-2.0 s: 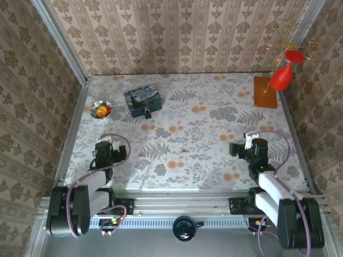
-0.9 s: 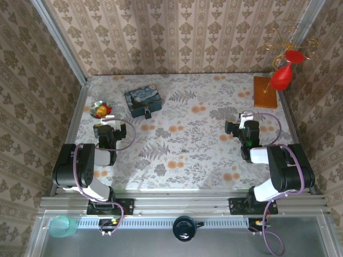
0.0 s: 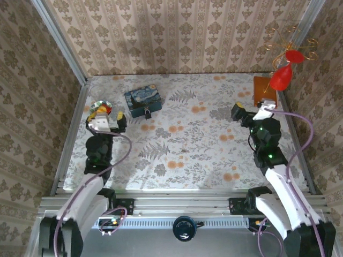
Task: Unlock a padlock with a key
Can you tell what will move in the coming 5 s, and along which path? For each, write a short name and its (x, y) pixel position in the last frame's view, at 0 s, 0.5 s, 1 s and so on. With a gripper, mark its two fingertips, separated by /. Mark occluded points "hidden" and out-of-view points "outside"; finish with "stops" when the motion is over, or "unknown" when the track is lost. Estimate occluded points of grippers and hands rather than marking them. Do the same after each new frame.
small metal key: (184, 151) (184, 151) hidden hidden hidden hidden hidden hidden (188, 145) (185, 148) (183, 149)
robot's left gripper: (95, 113)/(117, 111) (99, 137)/(117, 131) (123, 142)/(139, 142) (116, 140)/(134, 139) (115, 142)/(132, 140) (114, 142)/(132, 140) (115, 142)/(133, 140) (146, 137)/(160, 145) (175, 140)/(183, 155) (183, 141)/(189, 153) (186, 147)/(189, 152)
robot's right gripper: (239, 102)/(260, 104) (228, 122)/(244, 126) (186, 146)/(201, 143) (174, 151)/(185, 146) (177, 148)/(184, 145) (179, 149)/(183, 147) (180, 144)/(181, 144) (184, 135)/(185, 135) (189, 136)/(189, 136) (186, 139)/(186, 139) (183, 140)/(184, 140)

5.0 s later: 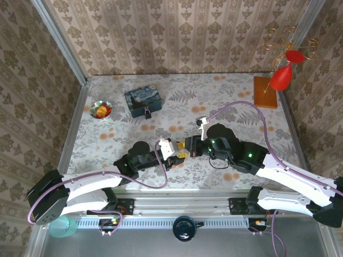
small metal key: (183, 149) (182, 148) (181, 147) (176, 142) (178, 145) (181, 145) (180, 145) (182, 142) (181, 137) (177, 135) (175, 135)
robot's left gripper: (186, 147)/(189, 152) (186, 147)/(186, 148) (182, 147)/(182, 147) (175, 139)/(175, 139) (178, 141)/(178, 141) (180, 142)/(180, 142) (179, 142)/(179, 142) (173, 137)/(178, 145) (158, 122)/(166, 127) (168, 128)/(173, 128) (169, 128)/(173, 128)
robot's right gripper: (183, 140)/(184, 140) (184, 140)/(184, 140) (182, 141)/(187, 140) (189, 144)/(193, 146) (182, 139)/(184, 142) (179, 140)/(181, 143) (180, 141)/(180, 142) (184, 139)/(184, 140) (184, 136)/(184, 136) (179, 135)/(180, 135) (177, 134)/(178, 134)

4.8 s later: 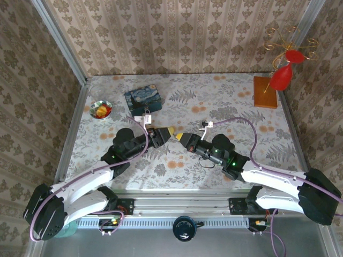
small metal key: (175, 135) (175, 135) (175, 135) (177, 134) (178, 133) (178, 132) (184, 131) (199, 128) (208, 134) (211, 144) (210, 146)
robot's left gripper: (169, 128)/(172, 128) (173, 129)/(174, 129) (173, 127)/(173, 127) (175, 127)/(175, 127) (177, 125)/(177, 125) (177, 124)/(177, 124) (179, 124)/(179, 124) (160, 119)/(166, 117) (140, 118)/(151, 116) (141, 115)/(153, 114) (143, 114)/(154, 113)
robot's right gripper: (178, 134)/(178, 134) (177, 134)/(178, 134) (177, 133)/(178, 134) (177, 134)/(181, 133) (177, 136)/(181, 134) (177, 136)/(179, 135) (178, 135)/(178, 135) (191, 127)/(192, 127) (213, 140)/(214, 140) (212, 145)/(212, 145) (212, 144)/(212, 144)

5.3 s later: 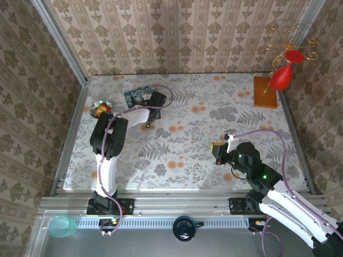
small metal key: (210, 146) (211, 145) (214, 140) (215, 140) (215, 139) (215, 139) (214, 140) (208, 146) (200, 150) (193, 153) (185, 154)
black padlock: hidden hidden hidden hidden hidden hidden (171, 153) (172, 152) (173, 150) (175, 149) (177, 147)
blue Starry Night tin box: (143, 100) (144, 100) (154, 106) (159, 117) (165, 127) (170, 138) (170, 138) (172, 136) (174, 134) stops
robot's left gripper: (144, 113)/(153, 112) (147, 112)/(151, 112) (157, 120)/(162, 120) (162, 133)/(168, 134) (167, 148)/(173, 149) (169, 154)/(177, 155) (165, 156)/(176, 158) (166, 152)/(175, 154) (172, 148)/(176, 148) (176, 148)/(177, 147) (177, 147)/(178, 146)
robot's right gripper: (212, 144)/(212, 144) (212, 143)/(213, 143) (216, 142)/(216, 142) (216, 141)/(217, 141) (216, 142)/(217, 142) (217, 142)/(217, 142) (217, 142)/(217, 142) (209, 147)/(209, 147) (201, 152)/(201, 152) (194, 156)/(195, 156) (186, 158)/(187, 158)

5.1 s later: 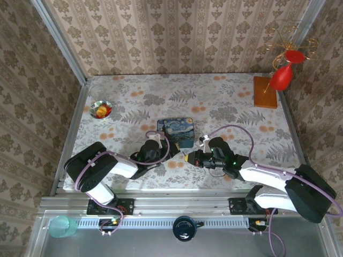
small metal key: (184, 154) (183, 153) (185, 152) (188, 152) (187, 150) (187, 149) (188, 149) (187, 148) (187, 146) (188, 145) (188, 143)
black padlock: (177, 147) (179, 146) (181, 143) (182, 142) (183, 142) (183, 141) (183, 141) (183, 140) (183, 139) stops
blue Starry Night tin box: (176, 133) (177, 133) (177, 131) (177, 130) (179, 130) (180, 129) (180, 129) (179, 128) stops
robot's left gripper: (178, 147)/(179, 146) (180, 146)/(181, 146) (182, 144)/(183, 143) (183, 143)/(184, 142) (184, 142)/(185, 141) (185, 141)/(186, 140) (185, 141)/(186, 140) (185, 139)/(186, 139) (184, 138)/(184, 137) (184, 137)/(184, 136) (186, 136)/(186, 135)
robot's right gripper: (185, 157)/(186, 157) (184, 157)/(185, 157) (186, 155)/(186, 155) (188, 155)/(188, 155) (188, 154)/(188, 154) (188, 153)/(188, 153) (189, 151)/(190, 152) (189, 150)/(189, 150) (187, 149)/(187, 149) (187, 147)/(187, 147) (189, 146)/(189, 146)

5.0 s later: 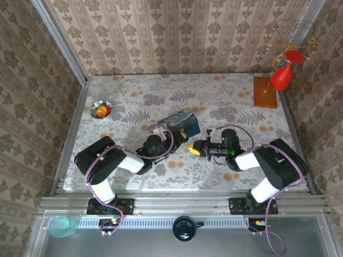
small metal key: (188, 143) (189, 143) (190, 143) (191, 142) (190, 142) (189, 141) (190, 140) (192, 140) (194, 141) (198, 149) (201, 158)
robot's left gripper: (186, 136)/(186, 135) (187, 137)/(188, 137) (185, 138)/(186, 137) (185, 138)/(186, 137) (186, 136)/(186, 135) (186, 136)/(187, 135) (188, 135)/(188, 134) (188, 136)/(189, 135) (191, 138)/(191, 137) (193, 140)/(194, 140) (186, 142)/(187, 142)
robot's right gripper: (189, 146)/(189, 146) (190, 147)/(190, 147) (191, 146)/(191, 146) (191, 145)/(191, 146) (190, 145)/(191, 145) (190, 144)/(190, 144) (190, 143)/(190, 143) (193, 142)/(193, 142) (196, 138)/(196, 139) (198, 139)/(198, 140) (203, 151)/(208, 152)

